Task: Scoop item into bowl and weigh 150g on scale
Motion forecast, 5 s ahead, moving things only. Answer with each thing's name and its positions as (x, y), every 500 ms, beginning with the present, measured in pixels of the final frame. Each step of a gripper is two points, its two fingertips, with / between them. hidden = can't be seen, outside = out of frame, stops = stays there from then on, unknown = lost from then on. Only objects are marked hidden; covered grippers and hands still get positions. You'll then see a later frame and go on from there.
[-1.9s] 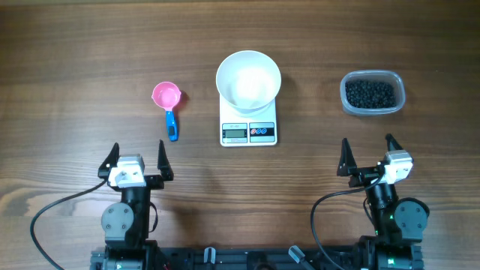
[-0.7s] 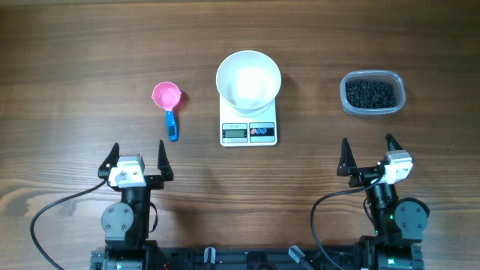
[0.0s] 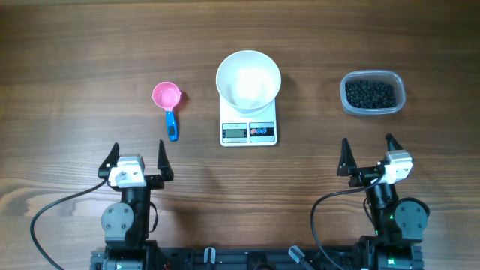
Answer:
robot's left gripper: (117, 146)/(159, 142) (117, 146)/(159, 142) (117, 146)/(159, 142) (117, 146)/(159, 142) (120, 144)/(163, 142) (122, 108)/(164, 102) (157, 116)/(189, 110) (154, 116)/(186, 111) (161, 114)/(178, 112) stops

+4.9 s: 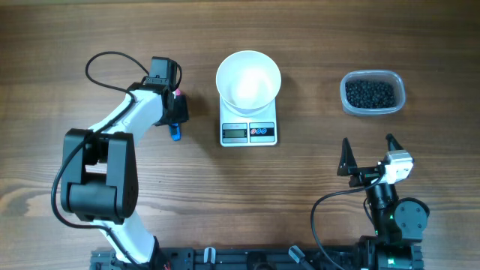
pink scoop with blue handle: (169, 105) (169, 105) (170, 104) (171, 103) (174, 80) (163, 71) (155, 75) (155, 75) (155, 76) (159, 90) (166, 110)
robot's left gripper: (165, 115)/(177, 114) (163, 115)/(176, 114) (166, 113)/(173, 112) (167, 113)/(172, 112) (160, 69)/(163, 67) (153, 54)/(154, 54) (141, 66)/(158, 58) (144, 73)/(154, 68) (152, 86)/(154, 85) (156, 108)/(159, 107) (153, 102)/(174, 94)

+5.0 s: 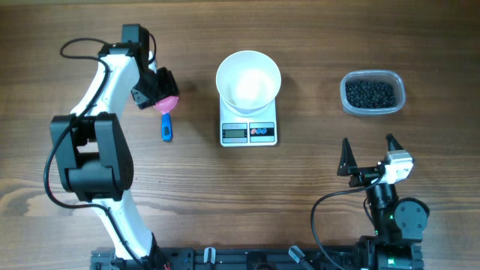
pink scoop with blue handle: (166, 110) (166, 110) (166, 110) (161, 103) (159, 93) (157, 58) (161, 19) (187, 14) (211, 19) (227, 25) (229, 32)
robot's left gripper: (153, 102)/(174, 94) (146, 95)/(178, 90) (147, 100)/(175, 96) (146, 93)/(171, 89) (138, 91)/(162, 83) (145, 51)/(154, 37) (155, 2)/outside outside (217, 2)/outside (235, 10)/(232, 3) (240, 20)/(239, 15)
robot's right gripper: (345, 140)/(386, 135) (345, 140)/(386, 135) (345, 140)/(386, 135) (345, 140)/(386, 135) (348, 138)/(390, 134) (356, 117)/(404, 105) (320, 51)/(336, 35) (240, 71)/(235, 48) (228, 76)/(219, 55) (230, 53)/(222, 43) (227, 49)/(224, 45)

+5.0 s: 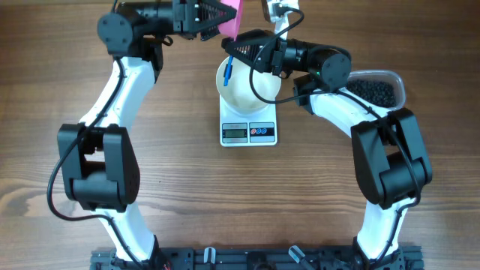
pink scoop with blue handle: (229, 32) (251, 25) (273, 18) (305, 15) (353, 18) (373, 67) (383, 95) stops
robot's left gripper: (240, 20)/(239, 15) (236, 14)/(235, 15) (195, 2)/(194, 2) (196, 4)/(195, 5) (196, 5)/(195, 7) (197, 8)/(196, 9) (197, 8)/(196, 10) (197, 8)/(196, 9) (197, 8)/(196, 10) (198, 18)/(197, 17) (191, 9)/(188, 1)
robot's right gripper: (227, 49)/(224, 45) (224, 47)/(223, 46) (260, 32)/(260, 32) (290, 16)/(290, 16) (356, 33)/(356, 34) (375, 94)/(376, 93) (374, 101)/(374, 101) (365, 105)/(392, 101) (390, 67)/(429, 69) (397, 64)/(436, 79) (399, 57)/(435, 76)

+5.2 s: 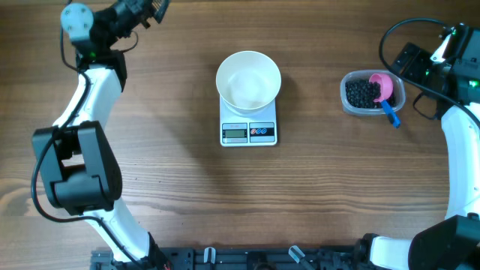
robot's left gripper: outside (144, 42)/(158, 19) (159, 108)/(190, 93) (219, 146)/(252, 159) (252, 128)/(273, 155) (251, 130)/(271, 156) (253, 134)/(272, 161) (252, 132)/(272, 159) (253, 131)/(272, 158) (249, 125)/(270, 152) (263, 129)/(284, 156)

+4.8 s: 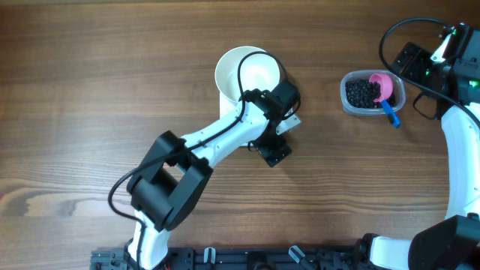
robot's left gripper: (253, 130)/(274, 156) (246, 102)/(276, 124) (98, 61)/(136, 48) (67, 89)/(96, 70) (126, 71)/(158, 62) (250, 64)/(281, 80) (250, 89)/(279, 106) (260, 104)/(288, 124) (247, 53)/(280, 70) (134, 62)/(172, 54) (166, 113)/(172, 112)

